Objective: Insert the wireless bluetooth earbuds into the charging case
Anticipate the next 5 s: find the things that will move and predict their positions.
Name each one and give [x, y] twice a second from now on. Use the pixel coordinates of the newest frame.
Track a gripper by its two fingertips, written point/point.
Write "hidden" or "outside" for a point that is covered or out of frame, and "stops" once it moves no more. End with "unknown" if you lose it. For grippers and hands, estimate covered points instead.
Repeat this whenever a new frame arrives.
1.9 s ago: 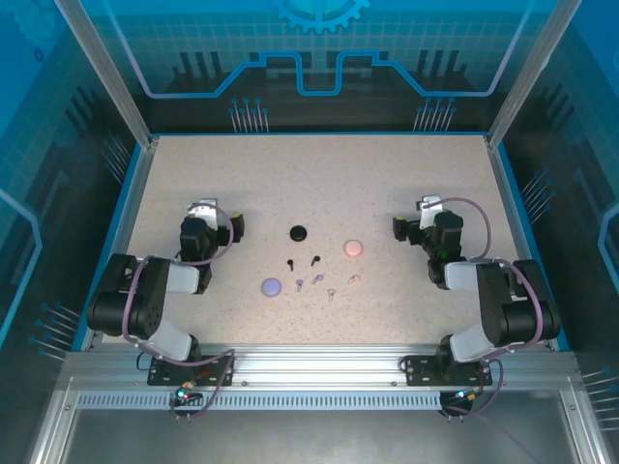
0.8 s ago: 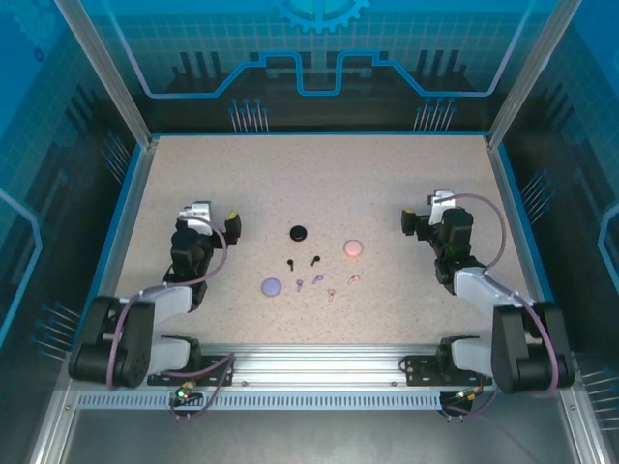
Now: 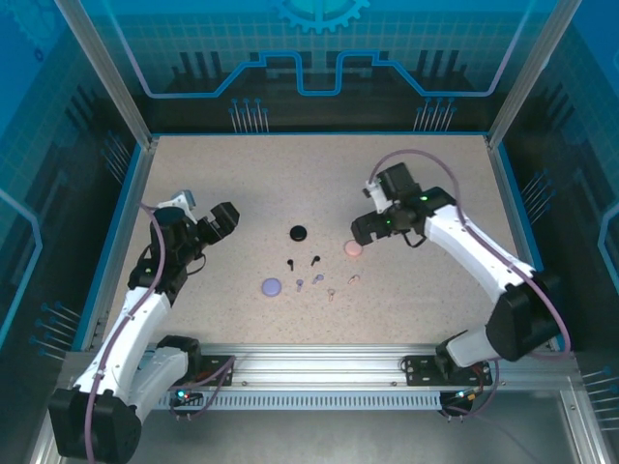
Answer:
pink round charging case: [353, 248] [353, 248] [353, 248] [350, 249] [347, 251] [345, 252] [344, 252] [338, 253] stops
robot's right gripper: [361, 232]/[393, 220] [345, 250]/[376, 240] [336, 254]/[366, 246] [336, 253]/[359, 247] [332, 252]/[353, 245] [327, 250]/[348, 242] [330, 252]/[354, 244] [325, 257]/[348, 250] [312, 246]/[335, 239] [324, 251]/[348, 244] [331, 259]/[356, 251]

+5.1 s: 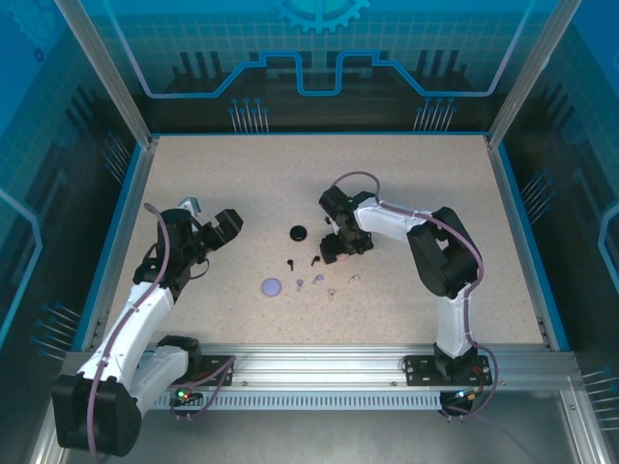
pink round charging case: [340, 254] hidden [344, 252] [343, 252] [342, 252] [341, 251] hidden [327, 221] stops
robot's left gripper: [212, 234]/[236, 218] [212, 235]/[236, 217] [212, 235]/[236, 218] [212, 236]/[236, 219] [212, 236]/[236, 219] [213, 236]/[237, 218] [237, 225]/[256, 212] [290, 214]/[303, 209] [314, 217]/[323, 215] [323, 221]/[329, 220] [325, 224]/[330, 224]
robot's right gripper: [332, 260]/[357, 251] [341, 264]/[365, 255] [338, 259]/[363, 246] [332, 259]/[353, 243] [333, 259]/[349, 247] [335, 258]/[347, 248] [336, 246]/[348, 235] [328, 227]/[338, 212] [325, 227]/[335, 211] stops

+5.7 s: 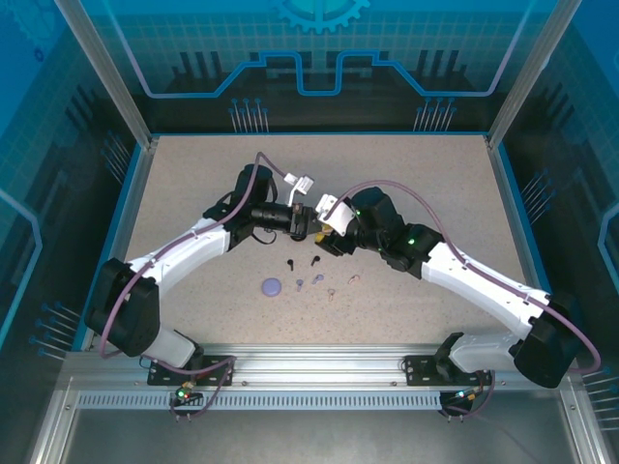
pink round charging case: [325, 224] [320, 212] [314, 203] [309, 199] [309, 199] [309, 198] [309, 198] [308, 198] [305, 199] [299, 202] [293, 208]
robot's left gripper: [328, 226]/[331, 226] [323, 212]/[325, 213] [313, 201]/[315, 206] [309, 198]/[311, 204] [310, 200]/[312, 206] [310, 200]/[312, 206] [311, 200]/[313, 206] [311, 202]/[313, 208] [311, 202]/[313, 208] [300, 204]/[302, 210] [294, 210]/[297, 217]
robot's right gripper: [319, 234]/[333, 210] [337, 237]/[359, 203] [338, 219]/[359, 190] [324, 202]/[337, 176] [317, 204]/[323, 179] [313, 201]/[320, 180] [313, 198]/[321, 178] [312, 193]/[320, 173] [314, 190]/[324, 168] [355, 200]/[376, 198] [350, 260]/[369, 264]

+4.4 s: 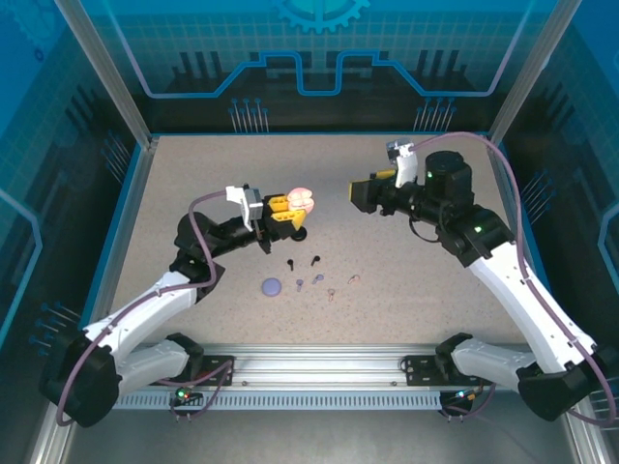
pink round charging case: [301, 201] [294, 207] [289, 210] [289, 211] [289, 212] [289, 213] [289, 213] [292, 217] [311, 222] [321, 220] [323, 219]
robot's left gripper: [302, 204]/[304, 211] [296, 208]/[299, 215] [290, 213]/[293, 221] [291, 214]/[294, 221] [291, 215]/[294, 222] [291, 215]/[294, 222] [291, 216]/[294, 223] [292, 221]/[295, 227] [313, 225]/[315, 230] [325, 223]/[327, 228] [326, 223]/[328, 229]
robot's right gripper: [351, 185]/[371, 177] [349, 254]/[370, 258] [350, 270]/[365, 275] [349, 274]/[363, 279] [348, 275]/[360, 279] [349, 276]/[358, 279] [351, 277]/[358, 279] [348, 254]/[355, 255] [350, 213]/[357, 213] [331, 210]/[338, 208] [329, 212]/[336, 210]

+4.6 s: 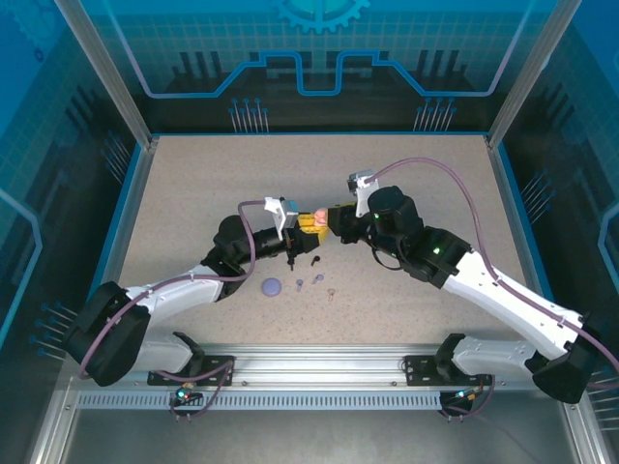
pink round charging case: [323, 219] [323, 219] [324, 219] [321, 218] [307, 215] [294, 212] [286, 213] stops
robot's left gripper: [325, 223]/[327, 228] [326, 223]/[328, 228] [325, 222]/[328, 228] [325, 220]/[328, 226] [316, 213]/[319, 219] [295, 211]/[299, 219] [288, 216]/[292, 223] stops
robot's right gripper: [330, 210]/[337, 209] [330, 211]/[337, 210] [327, 215]/[335, 213] [323, 216]/[344, 209] [353, 213]/[381, 212] [345, 255]/[373, 259] [319, 290]/[346, 285] [322, 294]/[344, 289] [328, 299]/[347, 294] [332, 300]/[349, 296] [337, 301]/[352, 297]

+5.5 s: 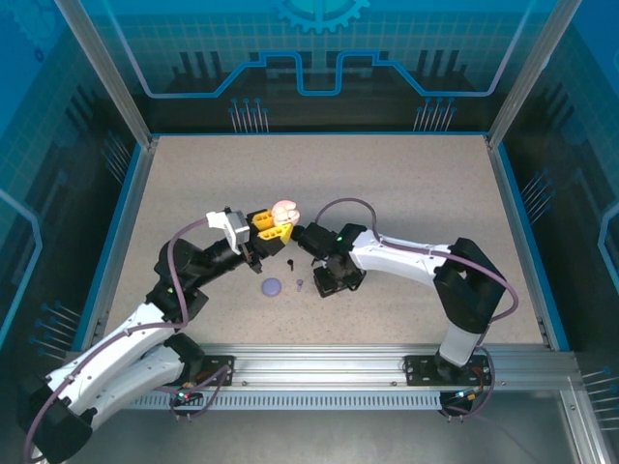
pink round charging case: [284, 214] [282, 214] [283, 214] [283, 215] [283, 215] [286, 215] [297, 212] [305, 209] [307, 208] hidden hidden
pink earbud: [289, 218] [287, 218] [287, 218] [287, 218] [287, 218] [290, 218] [301, 215] [307, 212] hidden hidden hidden
robot's left gripper: [287, 216]/[290, 223] [285, 216]/[288, 223] [284, 216]/[288, 223] [285, 217]/[289, 224] [285, 217]/[289, 224] [286, 217]/[290, 224] [298, 215]/[302, 221] [308, 211]/[312, 217] stops
robot's right gripper: [328, 290]/[343, 284] [324, 293]/[337, 285] [325, 296]/[336, 290] [326, 297]/[334, 291] [326, 296]/[333, 293] [333, 287]/[339, 284] [333, 237]/[340, 233] [316, 196]/[323, 191] [301, 200]/[307, 195] [299, 204]/[305, 199] [298, 207]/[304, 202]

